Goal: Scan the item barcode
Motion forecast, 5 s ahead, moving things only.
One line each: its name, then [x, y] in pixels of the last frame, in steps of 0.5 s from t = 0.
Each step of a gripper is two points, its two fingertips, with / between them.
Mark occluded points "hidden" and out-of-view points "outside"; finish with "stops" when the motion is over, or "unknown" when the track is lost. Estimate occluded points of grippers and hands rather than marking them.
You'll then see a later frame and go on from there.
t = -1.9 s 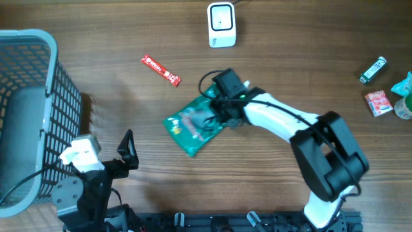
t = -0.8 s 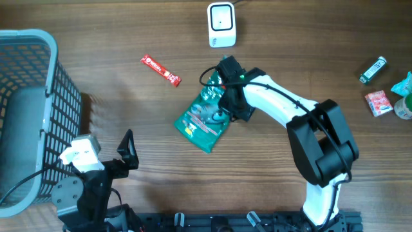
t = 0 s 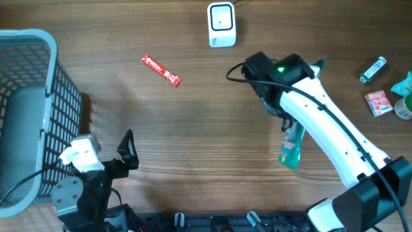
green 3M glove packet: [297, 115] [262, 118] [233, 119] [218, 106] [181, 77] [186, 87] [187, 113] [170, 124] [170, 124] [204, 115] [210, 111]
robot's right gripper: [304, 111]/[304, 111] [246, 101]/[249, 102] [218, 105]/[244, 116] [222, 106]/[223, 106] [181, 95]/[180, 94] [181, 95]/[180, 94] [185, 115]/[188, 117] [189, 97]/[210, 94] [169, 120]/[194, 107] [200, 116]/[201, 115] [270, 87]/[271, 86]

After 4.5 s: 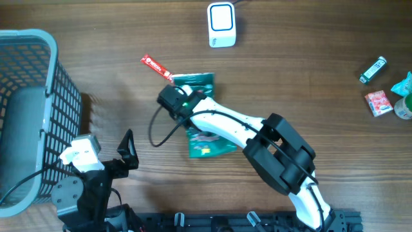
green 3M glove packet: [204, 115] [210, 111] [217, 106] [223, 101] [223, 101] [223, 101] [223, 101] [225, 101] [230, 99] [252, 90] [265, 84]
robot's right gripper: [200, 116]/[201, 115] [270, 87]/[271, 86] [240, 99]/[234, 91] [203, 73]/[206, 59] [242, 37]/[256, 23] [395, 5]/outside [249, 67]/[273, 65] [218, 92]/[244, 91] [227, 92]/[254, 93] [238, 95]/[242, 96] [315, 45]/[316, 45]

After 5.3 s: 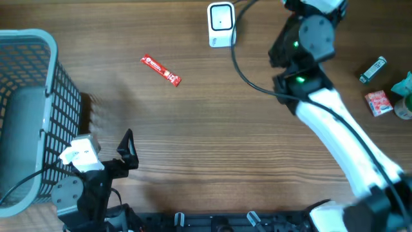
green 3M glove packet: hidden hidden hidden [234, 4] [281, 9] [328, 14] [361, 54] [362, 89] stops
red Nescafe stick sachet: [161, 70] [161, 70] [161, 70] [161, 70] [161, 70] [161, 70] [161, 70] [161, 70] [161, 70] [165, 75] [188, 96]
robot's right gripper: outside outside outside [185, 9]/[186, 9] [195, 19]/[196, 18] outside [366, 68]/[371, 68] [258, 37]/[286, 34] [149, 69]/[167, 50] [150, 75]/[170, 60] [179, 82]/[179, 82]

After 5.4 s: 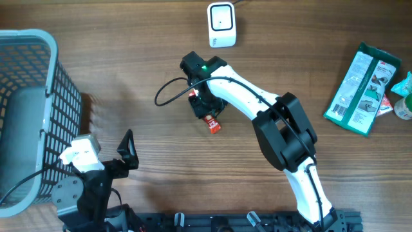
red Nescafe stick sachet: [204, 111] [198, 122] [205, 124] [212, 92] [219, 57] [226, 22] [338, 60] [400, 119] [387, 157] stops
robot's left gripper: [92, 135]/[128, 131] [92, 135]/[128, 131] [92, 135]/[128, 131] [92, 135]/[128, 131] [92, 135]/[128, 131] [92, 135]/[128, 131] [92, 135]/[128, 131] [92, 135]/[128, 132] [106, 160]/[139, 154] stops
robot's right gripper: [200, 116]/[212, 112] [199, 122]/[199, 122] [206, 128]/[207, 128] [186, 106]/[186, 107] [223, 24]/[224, 24] [233, 3]/[233, 3] [347, 60]/[347, 60] outside [389, 86]/[404, 113] [298, 27]/[329, 46] outside

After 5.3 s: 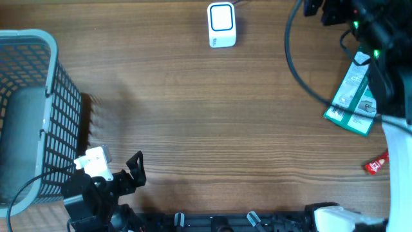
robot's left gripper: [107, 160]/[139, 154] [107, 160]/[139, 154] [107, 160]/[139, 154] [107, 160]/[139, 154] [107, 160]/[139, 154] [110, 116]/[146, 122] [111, 120]/[146, 125] stops
robot's right gripper: outside [312, 87]/[359, 80] [313, 114]/[358, 109] [309, 115]/[345, 119] stops

